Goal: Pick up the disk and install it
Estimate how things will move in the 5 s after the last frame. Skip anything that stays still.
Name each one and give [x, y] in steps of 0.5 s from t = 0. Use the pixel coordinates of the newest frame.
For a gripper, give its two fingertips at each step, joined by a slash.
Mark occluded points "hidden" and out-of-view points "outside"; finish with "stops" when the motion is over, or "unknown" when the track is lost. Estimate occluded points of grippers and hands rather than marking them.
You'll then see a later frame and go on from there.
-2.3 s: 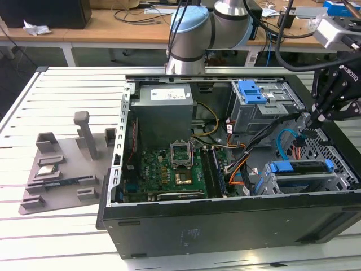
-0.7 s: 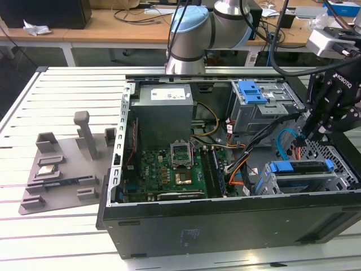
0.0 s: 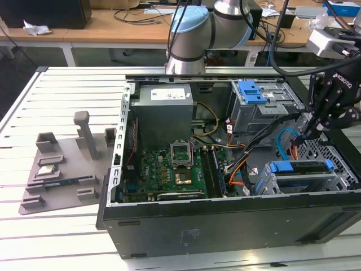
multicolored SATA power cable: [298, 145] [299, 148] [301, 151] [303, 154] stops
gripper: [309, 136]/[311, 138] [311, 142]/[313, 145] [316, 153]/[318, 156] [314, 157]/[316, 160] [313, 159]/[315, 162] [312, 161]/[314, 164] [311, 162]/[313, 165] [311, 159]/[315, 166] [319, 153]/[319, 153] [324, 146]/[324, 146] [324, 146]/[324, 146]

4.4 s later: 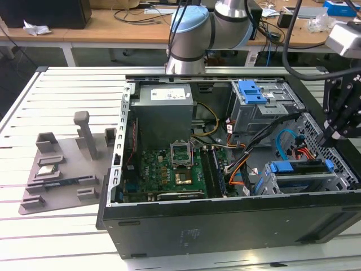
gripper: [324, 146]/[324, 146] [324, 146]/[324, 146] [323, 145]/[325, 147] [320, 140]/[328, 151] [313, 136]/[321, 147] [300, 134]/[307, 145] [293, 136]/[300, 146] [294, 138]/[298, 144] [297, 142]/[298, 144] [300, 151]/[302, 154] [301, 156]/[303, 159]

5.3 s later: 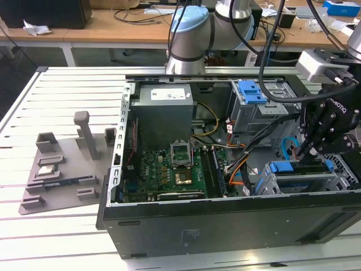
gripper: [302, 158]/[303, 161] [303, 159]/[305, 162] [302, 161]/[304, 164] [300, 162]/[302, 165] [301, 159]/[304, 165] [307, 155]/[307, 155] [310, 157]/[310, 158] [307, 159]/[308, 160] [307, 161]/[307, 161] [309, 158]/[309, 158] [318, 146]/[318, 146]

